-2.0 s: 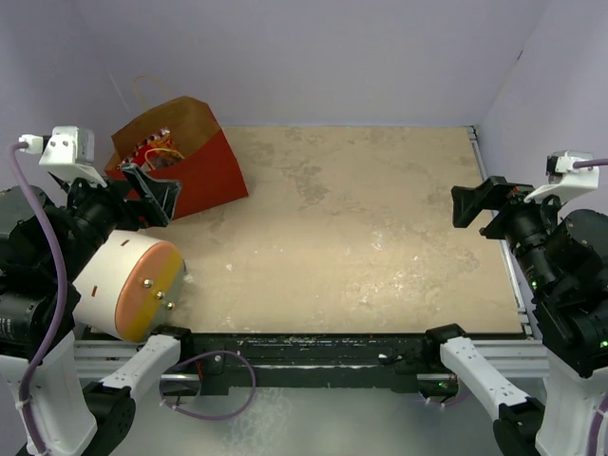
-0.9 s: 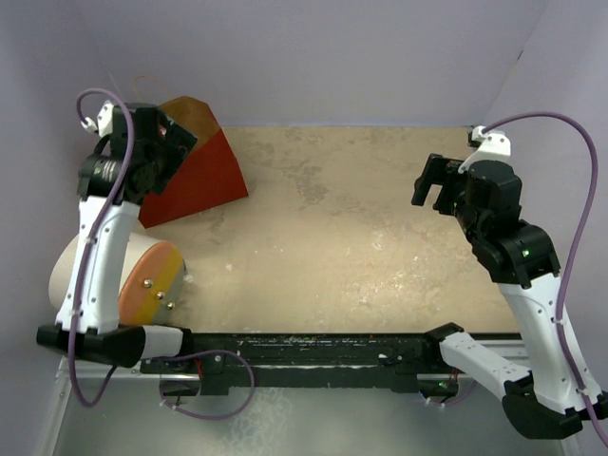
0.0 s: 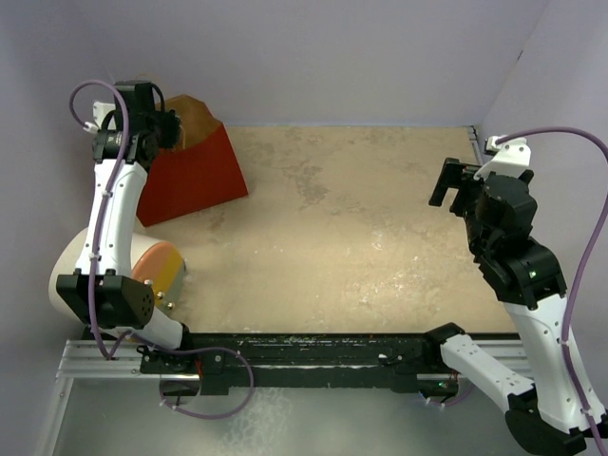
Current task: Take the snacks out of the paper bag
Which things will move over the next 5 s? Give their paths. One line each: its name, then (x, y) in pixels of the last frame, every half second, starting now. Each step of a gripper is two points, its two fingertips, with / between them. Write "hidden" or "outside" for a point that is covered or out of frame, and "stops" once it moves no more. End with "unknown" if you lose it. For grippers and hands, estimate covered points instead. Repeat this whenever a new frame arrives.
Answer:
red paper bag: (181, 161) (193, 162) (240, 177) (279, 193) (293, 236) (293, 236) (292, 235) (290, 228) (272, 214) stops
red cookie snack bag: hidden hidden (239, 165) (263, 187) (267, 229) (267, 229) (266, 227) (262, 215) (265, 193) stops
yellow candy packet: hidden hidden hidden (298, 200) (313, 248) (313, 248) (313, 248) hidden hidden hidden hidden
robot's left gripper: (179, 122)/(180, 122) (235, 123)/(235, 123) (303, 151)/(303, 151) (295, 212)/(295, 212) (256, 250)/(257, 248) (244, 246)/(251, 238) (247, 232)/(250, 229) (223, 186)/(223, 186) (213, 172)/(213, 172) (205, 191)/(226, 175) (202, 192)/(224, 174)
robot's right gripper: (443, 176)/(488, 182) (440, 175)/(485, 180) (429, 170)/(473, 174) (413, 182)/(451, 192) (351, 174)/(378, 173) (322, 152)/(346, 152) (321, 155)/(326, 155) (328, 152)/(328, 152) (314, 186)/(314, 186) (325, 151)/(355, 155) (307, 163)/(334, 159)

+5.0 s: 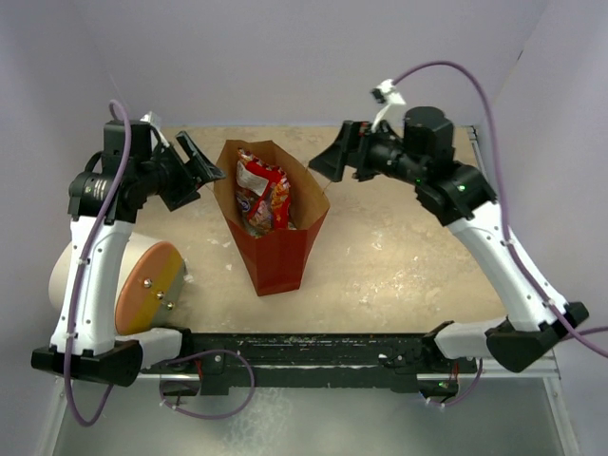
red cookie snack bag: (264, 194) (264, 194) (264, 194) (264, 194) (263, 194) (259, 191) (264, 154) (349, 98) hidden (456, 199) (464, 199)
robot's left gripper: (201, 192)/(224, 174) (210, 185)/(220, 177) (213, 184)/(213, 184) (216, 185)/(216, 185) (217, 186)/(217, 186) (217, 186)/(217, 186) (217, 186)/(217, 186) (218, 186)/(218, 186) (219, 187)/(219, 187) stops
robot's right gripper: (311, 162)/(338, 158) (273, 175)/(304, 168) (277, 188)/(292, 186) (273, 192)/(289, 190) (273, 189)/(284, 187) (269, 183)/(269, 183) (270, 144)/(270, 144) (347, 68)/(347, 68) (479, 106)/(479, 106) (473, 192)/(473, 192) (473, 184)/(473, 184)

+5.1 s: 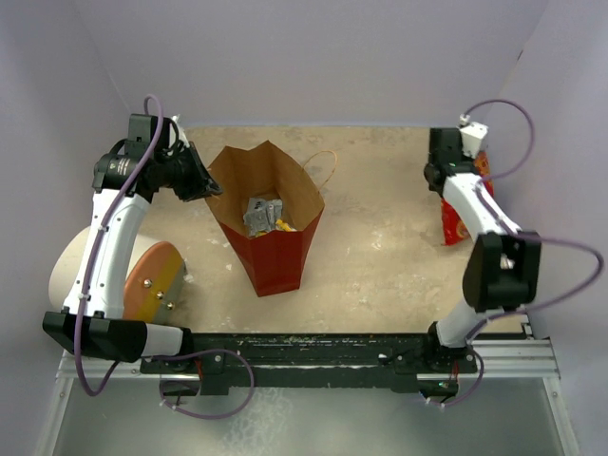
red paper bag: (268, 214) (268, 214) (268, 214) (269, 214) (268, 213) (259, 203) (243, 188) (257, 206) (272, 225) (272, 229) (273, 231)
red cookie snack bag: (465, 199) (432, 192) (419, 196) (419, 196) (417, 196) (418, 194) (425, 190) stops
yellow candy packet: (285, 228) (285, 228) (285, 228) (285, 228) (283, 227) (270, 220) (248, 210) (251, 222) hidden (263, 248) (261, 249)
silver snack packet: (262, 216) (262, 216) (262, 216) (262, 216) (261, 214) (252, 202) (241, 179) (251, 191) hidden hidden hidden
robot's left gripper: (222, 189)/(222, 189) (222, 190)/(222, 190) (217, 192)/(219, 190) (202, 195)/(221, 183) (213, 183)/(214, 183) (196, 135)/(196, 135) (218, 124)/(218, 124) (264, 148)/(264, 148) (290, 204)/(290, 204) (282, 226)/(282, 226) (282, 225)/(282, 225)
robot's right gripper: (459, 178)/(459, 178) (377, 173)/(401, 176) (358, 163)/(385, 166) (335, 157)/(354, 163) (324, 159)/(332, 163) (305, 168)/(305, 168) (295, 220)/(295, 220) (318, 252)/(318, 252) (323, 282)/(323, 282) (329, 287)/(343, 286) (327, 255)/(347, 247)

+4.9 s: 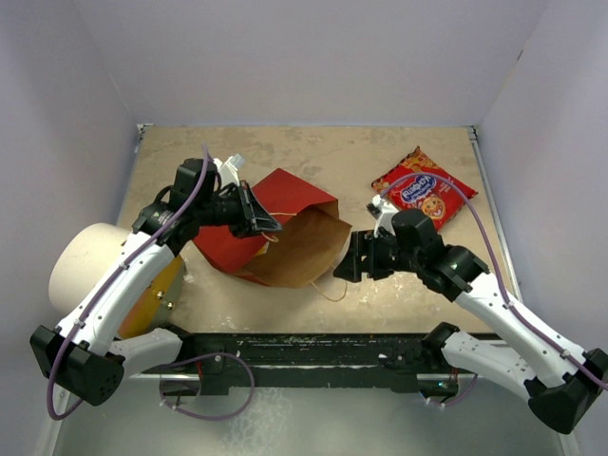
red paper bag: (274, 231) (272, 231) (270, 231) (268, 229) (266, 232) (266, 226) (257, 225) stops
yellow candy packet: (261, 249) (261, 249) hidden hidden hidden hidden hidden (270, 242) (299, 233) (356, 235) hidden
robot's left gripper: (282, 227)/(282, 227) (282, 219)/(282, 219) (287, 211)/(287, 211) (291, 212)/(291, 212) (290, 206)/(290, 206) (289, 206)/(289, 206) (284, 215)/(284, 215) (274, 217)/(274, 217) (273, 215)/(273, 215) (274, 215)/(274, 215) (278, 209)/(278, 209)
robot's right gripper: (335, 272)/(355, 268) (313, 247)/(331, 236) (289, 238)/(306, 233) (270, 231)/(282, 233) (261, 238)/(272, 242) (257, 237)/(269, 243) (254, 235)/(257, 236) (265, 232)/(266, 232) (295, 233)/(296, 234) (358, 236)/(359, 236) (415, 235)/(416, 235)

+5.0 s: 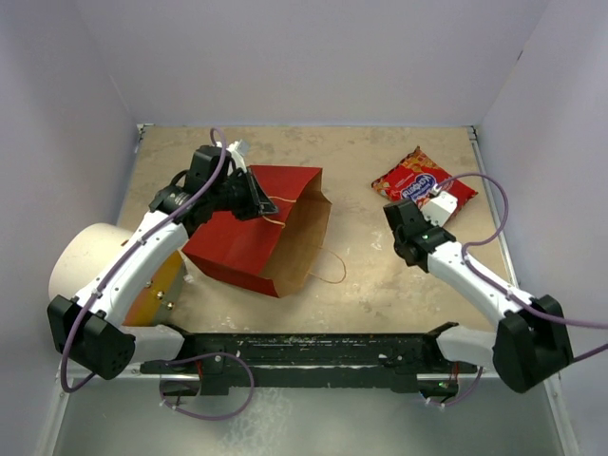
red paper bag: (260, 229) (261, 229) (260, 226) (259, 237) stops
silver snack packet: hidden hidden (274, 222) (272, 231) hidden hidden hidden hidden hidden hidden (294, 248)
robot's left gripper: (278, 209)/(278, 209) (275, 214)/(275, 214) (269, 222)/(269, 222) (263, 232)/(263, 232) (273, 226)/(273, 226) (279, 217)/(279, 217) (281, 218)/(281, 218) (282, 225)/(282, 225) (280, 229)/(280, 229) (277, 228)/(277, 228) (269, 220)/(269, 220)
robot's right gripper: (417, 235)/(417, 235) (413, 241)/(413, 241) (409, 229)/(419, 237) (358, 222)/(376, 224) (291, 255)/(305, 252) (275, 232)/(285, 237) (272, 238)/(281, 245) (269, 232)/(278, 240) (271, 226)/(274, 230) (280, 236)/(280, 236) (305, 250)/(305, 250)

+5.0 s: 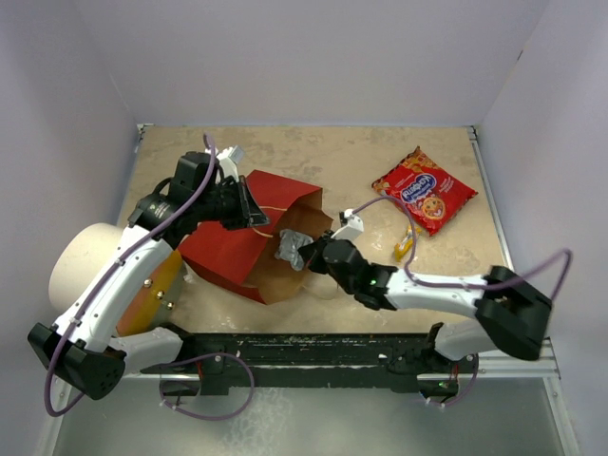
silver snack packet: (294, 248) (354, 246) (375, 222) (365, 208) stops
robot's right gripper: (301, 248)/(301, 248) (369, 246)/(369, 246) (392, 220)/(392, 220) (370, 206)/(370, 206) (372, 206)/(373, 207) (374, 210)/(384, 214) (317, 247)/(331, 238) (271, 264)/(282, 240) (253, 263)/(254, 236) (241, 253)/(239, 229) (235, 246)/(233, 224)

